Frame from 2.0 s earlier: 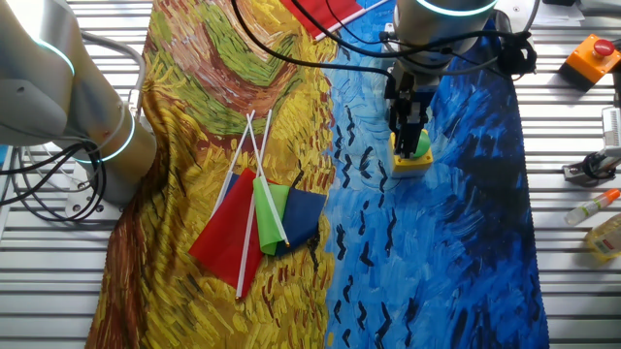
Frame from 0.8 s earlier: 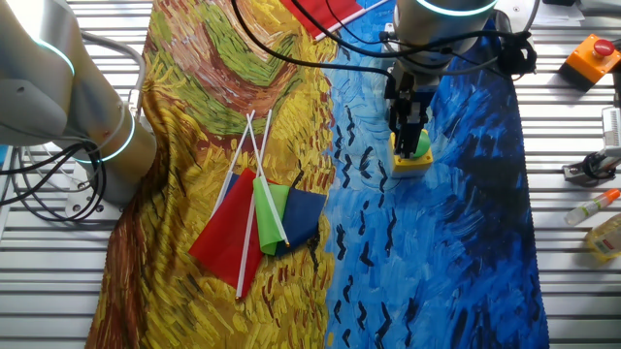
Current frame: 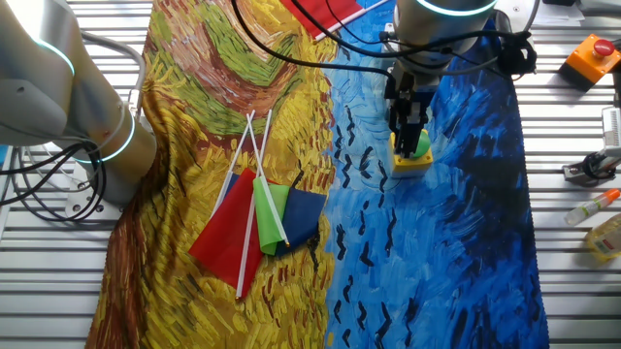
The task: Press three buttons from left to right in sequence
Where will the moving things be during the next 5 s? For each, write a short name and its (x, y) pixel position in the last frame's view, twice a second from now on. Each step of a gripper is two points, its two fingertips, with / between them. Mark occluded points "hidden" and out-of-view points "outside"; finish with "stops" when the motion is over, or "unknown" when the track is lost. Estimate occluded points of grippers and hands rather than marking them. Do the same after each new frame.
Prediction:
gripper: (394, 102)/(398, 152) (391, 108)/(400, 149) (392, 126)/(397, 135) (394, 130)/(394, 130) (395, 130)/(395, 130) (394, 130)/(394, 130) (404, 126)/(404, 126) (435, 121)/(435, 121) (435, 115)/(435, 115) (445, 112)/(445, 112) (441, 116)/(441, 116)

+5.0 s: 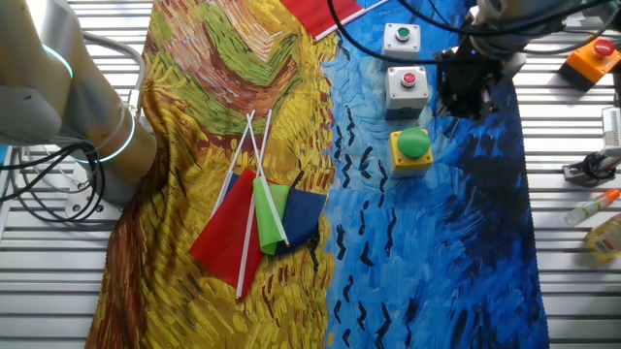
gripper: (441, 116)/(441, 116) (434, 120)/(434, 120) (429, 126)/(429, 126) stops

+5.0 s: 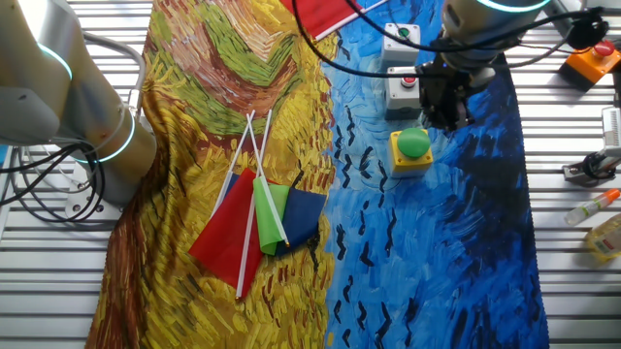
gripper: (426, 126)/(426, 126) (427, 126)/(427, 126) (428, 126)/(428, 126) (427, 129)/(427, 129) (425, 135)/(425, 135) (422, 133)/(422, 133) (417, 134)/(417, 134) (414, 138)/(414, 138) stops

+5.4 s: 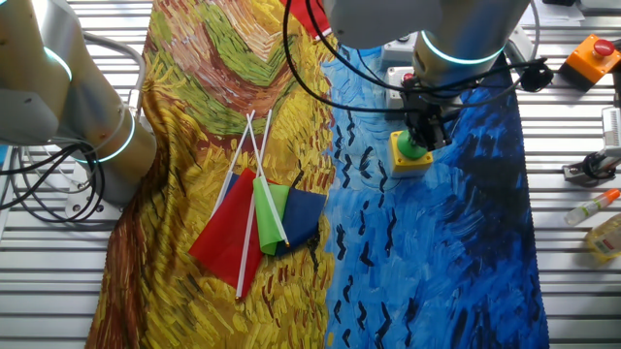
gripper: (413, 143)/(413, 143) (414, 129)/(414, 129) (416, 130)/(416, 130) (415, 130)/(415, 130) (415, 129)/(415, 129) (415, 129)/(415, 129) (415, 128)/(415, 129) (409, 114)/(416, 129) (405, 103)/(414, 121) stops

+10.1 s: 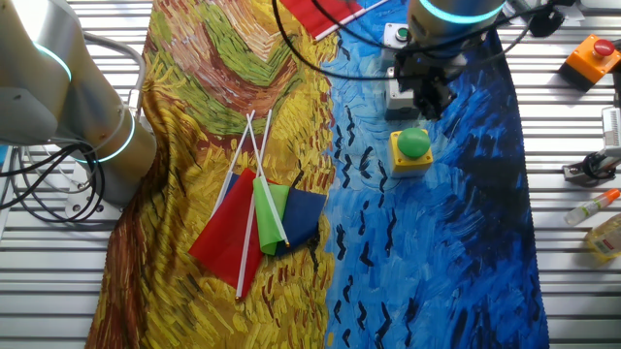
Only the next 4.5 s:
gripper: (405, 92)/(420, 112) (397, 71)/(413, 96) (394, 52)/(408, 77) (390, 41)/(403, 65) (383, 41)/(395, 65) (393, 37)/(405, 61) (392, 40)/(403, 63) (392, 43)/(403, 66) (390, 48)/(401, 71) (391, 56)/(398, 72)

